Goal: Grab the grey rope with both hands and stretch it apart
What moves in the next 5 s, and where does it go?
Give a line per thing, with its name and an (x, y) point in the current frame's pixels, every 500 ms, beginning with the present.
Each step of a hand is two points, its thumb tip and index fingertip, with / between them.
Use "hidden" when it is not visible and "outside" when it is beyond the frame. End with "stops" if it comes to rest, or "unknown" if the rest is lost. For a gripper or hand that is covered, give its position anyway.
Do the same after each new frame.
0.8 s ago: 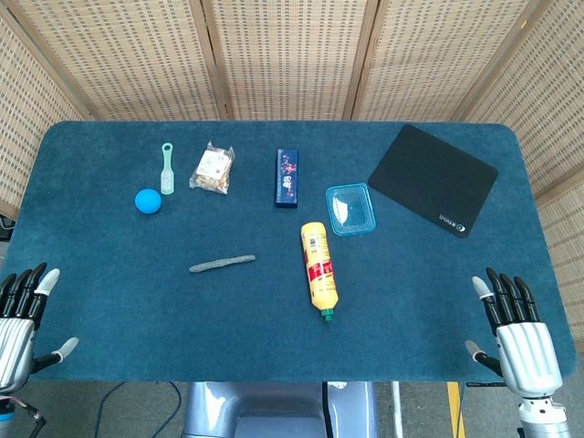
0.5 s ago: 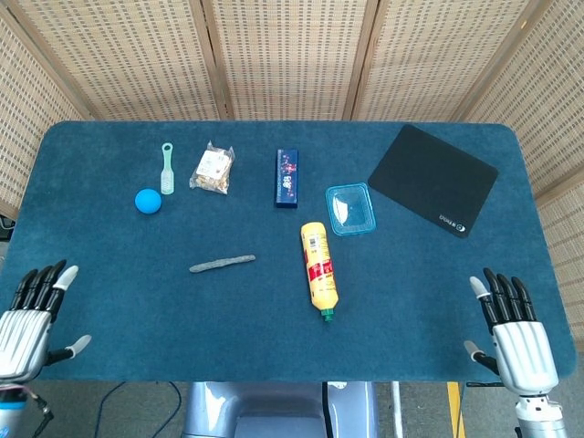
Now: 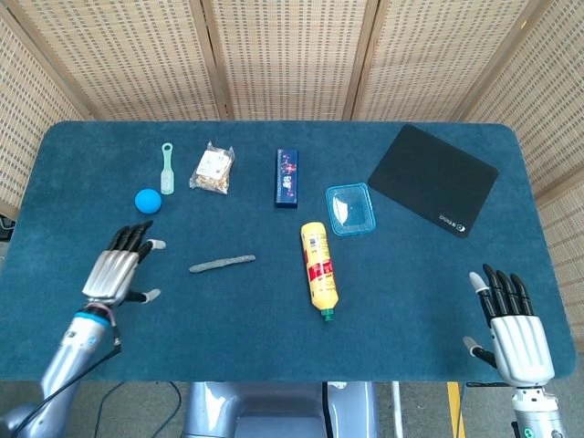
grey putty rope: (222, 263) (222, 263) (222, 263) (222, 263) (222, 263) (222, 263) (219, 262) (222, 261) (242, 265) (283, 268) (304, 266)
left robot hand: (159, 291)/(163, 245) (196, 279)/(200, 255) (199, 276)/(202, 258) (202, 273)/(204, 260) (203, 272)/(204, 262) (202, 271)/(203, 262) (198, 267)/(199, 259) (198, 263)/(201, 255) (217, 260)/(222, 254) (261, 258)/(269, 253) (280, 254)/(289, 249)
right robot hand: (465, 339)/(471, 274) (468, 338)/(474, 273) (469, 338)/(475, 273) (469, 338)/(476, 273) (470, 338)/(476, 272) (470, 338)/(476, 272) (469, 338)/(476, 272) (466, 340)/(472, 274) (452, 334)/(454, 268) (414, 314)/(407, 256) (375, 303)/(366, 264)

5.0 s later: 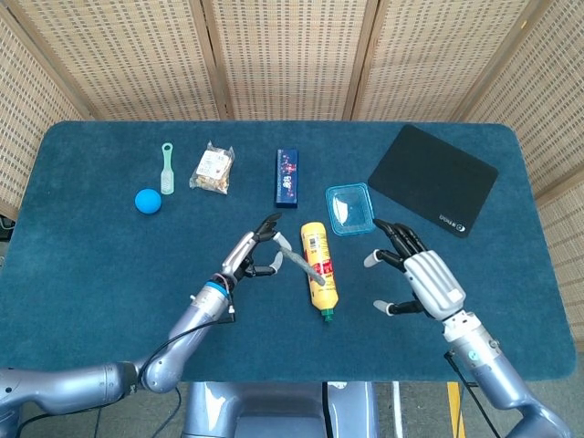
grey putty rope: (304, 266) (315, 267) (319, 265) (321, 265) (321, 265) (320, 265) (321, 264) (322, 263) (315, 257) (297, 243) (272, 225)
left robot hand: (280, 254)/(289, 249) (290, 254)/(298, 249) (296, 255)/(305, 250) (298, 255)/(307, 251) (297, 255)/(306, 252) (298, 256)/(306, 252) (300, 257)/(307, 253) (298, 256)/(306, 252) (277, 245)/(285, 242) (231, 226)/(238, 224) (154, 201)/(162, 199)
right robot hand: (375, 303)/(366, 264) (346, 295)/(339, 265) (333, 286)/(329, 263) (329, 281)/(325, 264) (329, 279)/(325, 266) (329, 278)/(326, 266) (330, 277)/(328, 266) (333, 275)/(330, 265) (341, 270)/(338, 261) (356, 261)/(354, 253) (389, 250)/(389, 243)

